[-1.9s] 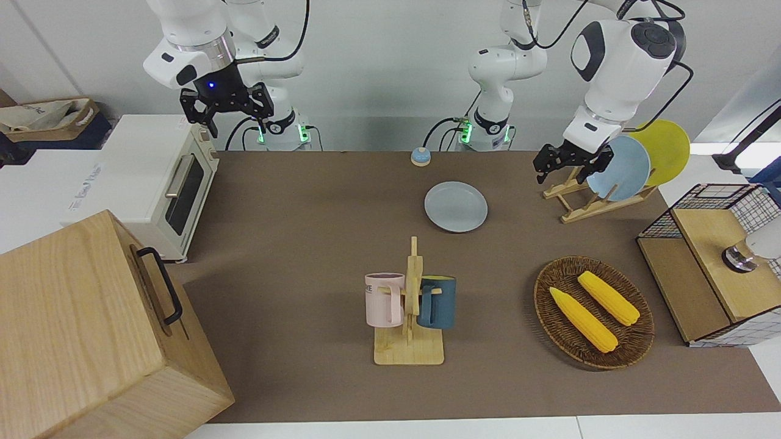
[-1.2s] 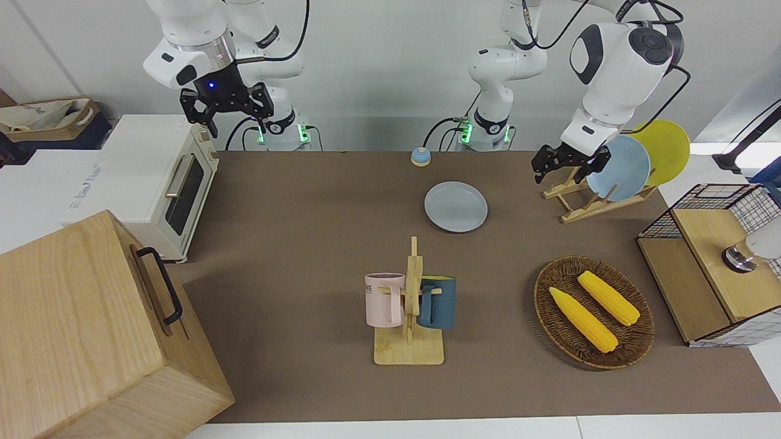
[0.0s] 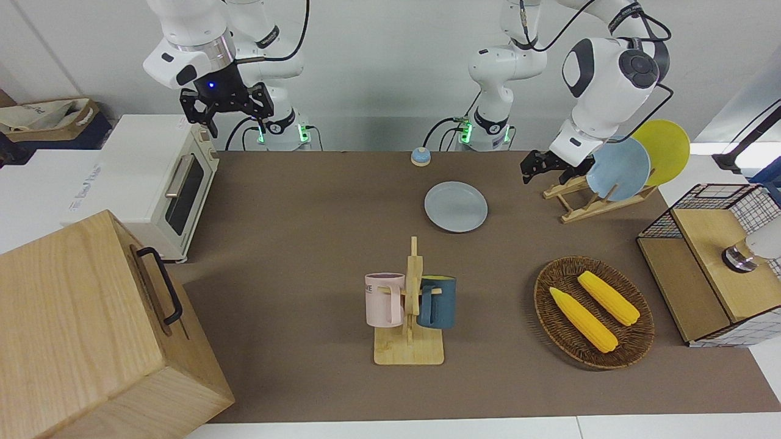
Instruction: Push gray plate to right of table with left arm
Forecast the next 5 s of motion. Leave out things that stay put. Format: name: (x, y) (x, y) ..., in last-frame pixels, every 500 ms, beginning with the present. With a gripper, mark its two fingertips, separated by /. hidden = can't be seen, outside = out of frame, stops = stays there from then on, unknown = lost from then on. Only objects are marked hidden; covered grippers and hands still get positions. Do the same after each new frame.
gray plate: (456, 206) (456, 206) (456, 206) (456, 206) (456, 206) (456, 206) (456, 206) (451, 207) (450, 207) (450, 207) (427, 209)
robot's left gripper: (527, 181)/(561, 181) (510, 183)/(541, 184) (493, 188)/(523, 189) (482, 193)/(511, 194) (475, 196)/(503, 198) (464, 203)/(492, 205) (469, 206)/(486, 207) (476, 207)/(479, 207) (477, 207)/(478, 207) (470, 207)/(471, 207) (440, 207)/(442, 207)

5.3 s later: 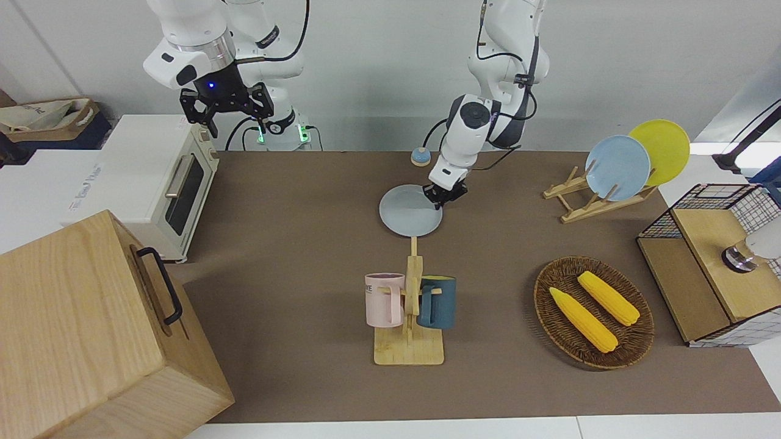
gray plate: (410, 211) (376, 214) (347, 217) (330, 219) (324, 220) stops
robot's left gripper: (420, 207)/(421, 207) (392, 208)/(393, 208) (375, 211)/(376, 211) (358, 213)/(359, 213) (349, 214)/(351, 214) (347, 214)/(351, 214) (337, 217)/(362, 213) (351, 216)/(380, 210) (397, 207)/(430, 201) (448, 200)/(484, 195) (521, 198)/(560, 196)

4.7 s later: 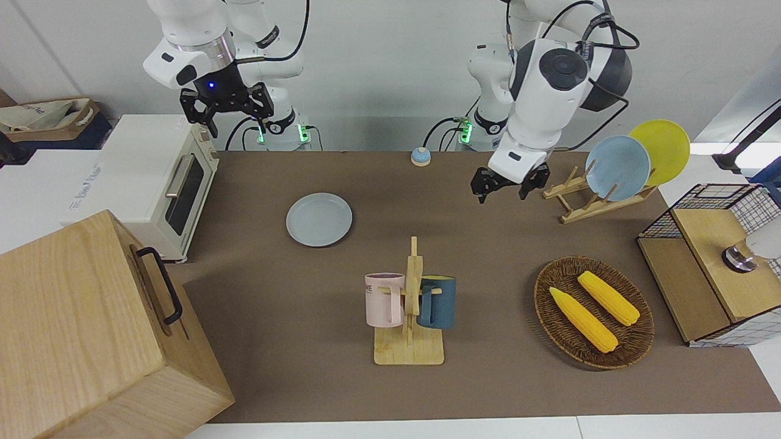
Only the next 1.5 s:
robot's left gripper: (483, 200)/(520, 196) (543, 194)/(582, 193) (536, 196)/(573, 196) (539, 185)/(576, 186)

